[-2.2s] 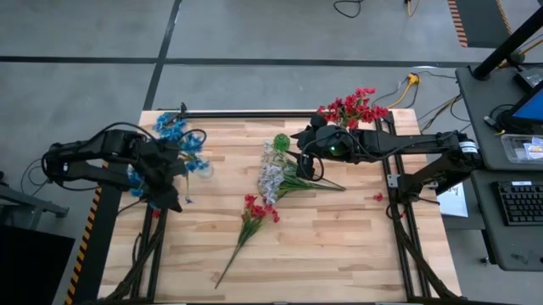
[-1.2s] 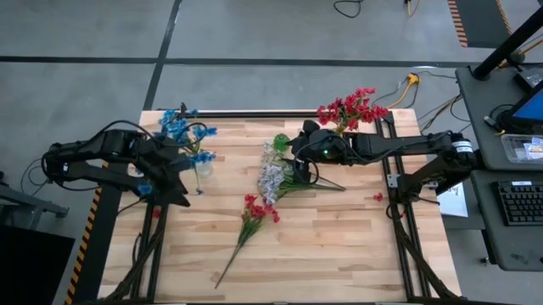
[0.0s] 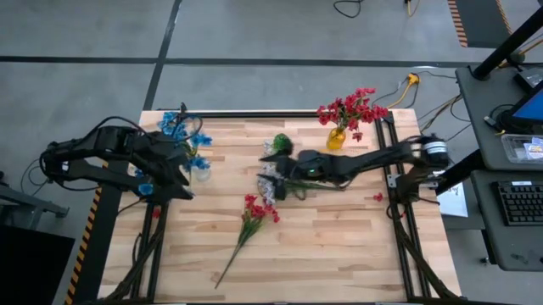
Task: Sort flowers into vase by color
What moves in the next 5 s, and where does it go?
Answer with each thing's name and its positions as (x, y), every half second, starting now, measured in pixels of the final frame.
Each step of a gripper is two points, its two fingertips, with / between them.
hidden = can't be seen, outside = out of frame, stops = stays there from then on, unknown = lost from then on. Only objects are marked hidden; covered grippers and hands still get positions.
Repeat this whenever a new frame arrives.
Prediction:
blue flower bunch: (167, 165) (167, 162) (167, 159) (167, 158) (168, 158) (169, 158) (170, 157) stops
robot's left gripper: (189, 185)/(192, 198) (186, 179)/(189, 193) (187, 175)/(191, 190) (188, 170)/(192, 185) (188, 170)/(192, 185) (191, 170)/(196, 186) (193, 170)/(197, 186) (194, 170)/(198, 186) (195, 170)/(198, 186) stops
robot's right gripper: (257, 172)/(259, 159) (225, 173)/(229, 159) (206, 176)/(213, 157) (195, 173)/(203, 155) (192, 170)/(200, 152) (194, 173)/(202, 156) stops

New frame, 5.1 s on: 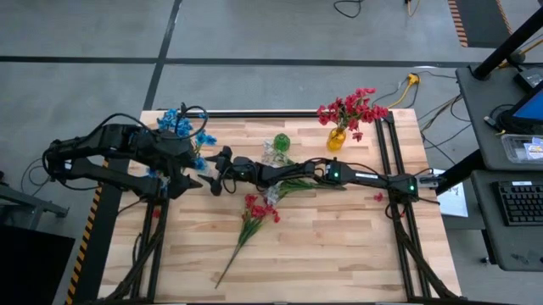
robot's right gripper: (198, 174)/(203, 159) (198, 172)/(202, 161) (199, 171)/(203, 159) (206, 174)/(210, 160) (216, 172)/(219, 158) (211, 165)/(214, 151) (204, 159)/(207, 145) (196, 160)/(200, 145) (196, 164)/(200, 149) stops

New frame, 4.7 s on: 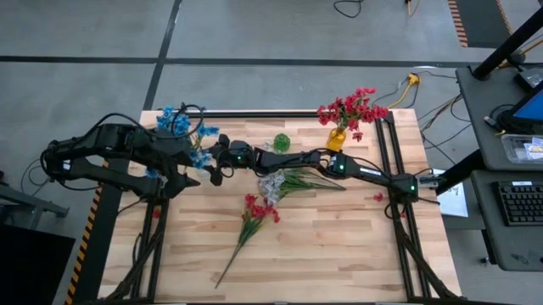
blue flower bunch: (173, 155) (170, 156) (170, 156) (170, 159) (168, 157) (165, 157) (167, 160) (165, 160) (162, 162) (159, 158) (161, 157)
robot's left gripper: (197, 167)/(199, 183) (190, 169)/(195, 184) (190, 170)/(193, 186) (190, 171)/(195, 185) (188, 162)/(193, 176) (191, 164)/(195, 178) (195, 163)/(200, 181) (196, 165)/(200, 183) (190, 167)/(196, 184) (187, 165)/(194, 186) (184, 165)/(190, 186)
robot's right gripper: (197, 165)/(200, 152) (197, 166)/(200, 152) (198, 165)/(201, 150) (204, 160)/(207, 146) (205, 160)/(209, 145) (208, 162)/(212, 147) (210, 162)/(213, 147) (211, 162)/(214, 148) (210, 162)/(214, 148) (211, 163)/(215, 148) (215, 165)/(219, 151)

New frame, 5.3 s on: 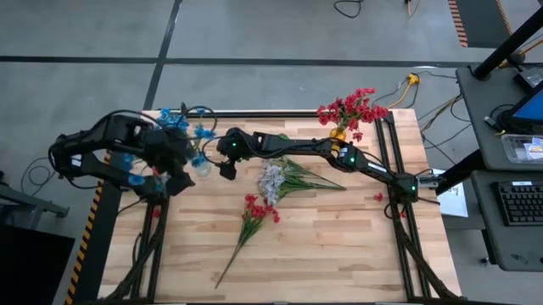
blue flower bunch: (162, 156) (163, 155) (164, 154) (161, 151) (159, 143) (164, 135) (183, 129) (210, 125) (230, 125) (219, 142) (216, 159)
robot's left gripper: (186, 164)/(194, 184) (187, 159)/(194, 179) (185, 163)/(191, 183) (181, 161)/(183, 181) (179, 150)/(182, 169) (184, 140)/(184, 161) (206, 146)/(202, 173) (228, 150)/(221, 180) (250, 174)/(234, 203) (243, 189)/(223, 219) (234, 223)/(205, 246)
robot's right gripper: (215, 165)/(219, 151) (217, 167)/(221, 153) (220, 169)/(223, 155) (226, 171)/(229, 157) (226, 156)/(230, 140) (233, 151)/(237, 134) (244, 146)/(248, 127) (259, 142)/(262, 120) (248, 165)/(248, 145) (243, 167)/(243, 159) (245, 183)/(245, 183)

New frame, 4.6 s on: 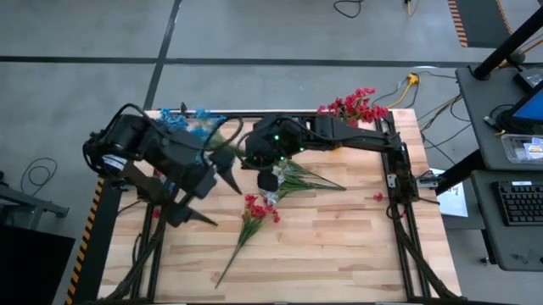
blue flower bunch: (216, 146) (216, 163) (219, 182) (222, 201) (225, 217) (225, 219) (225, 221) (222, 225) stops
robot's left gripper: (241, 194)/(219, 224) (234, 224)/(205, 246) (234, 220)/(210, 245) (228, 224)/(206, 247) (212, 218)/(188, 242) (221, 185)/(213, 210) (202, 164)/(203, 188) (191, 154)/(198, 177) (188, 157)/(195, 179) (188, 157)/(195, 179) (196, 155)/(204, 178)
robot's right gripper: (244, 169)/(244, 167) (244, 187)/(244, 187) (245, 201)/(245, 201) (241, 205)/(241, 200) (244, 207)/(244, 199) (242, 209)/(243, 199) (233, 219)/(233, 205) (230, 226)/(230, 213) (227, 223)/(227, 210) (230, 233)/(229, 220) (231, 226)/(231, 223)

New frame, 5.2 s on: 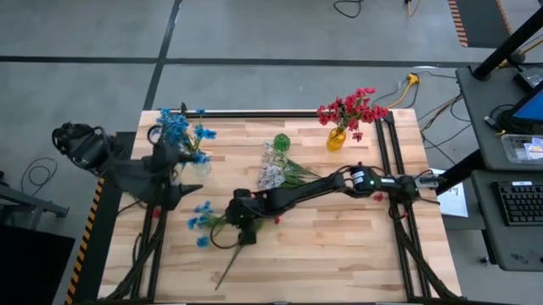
blue flower bunch: (221, 223) (235, 219) (246, 212) (246, 213) (246, 213) (245, 213) (245, 212) (244, 210) (243, 207) (229, 195) (175, 143)
robot's left gripper: (197, 160)/(203, 185) (193, 179)/(195, 208) (206, 204)/(211, 234) (217, 217)/(226, 246) (229, 215)/(244, 240) (232, 204)/(248, 225) (236, 193)/(254, 213) (244, 186)/(262, 203) (250, 191)/(257, 198) (241, 186)/(241, 187) (191, 132)/(191, 132)
robot's right gripper: (232, 223)/(232, 223) (247, 221)/(246, 221) (259, 213)/(259, 212) (259, 205)/(259, 204) (251, 212)/(251, 211) (247, 211)/(247, 210) (246, 209)/(246, 208) (246, 208)/(246, 207) (246, 213)/(245, 202) (244, 207)/(244, 193) (244, 207)/(244, 193)

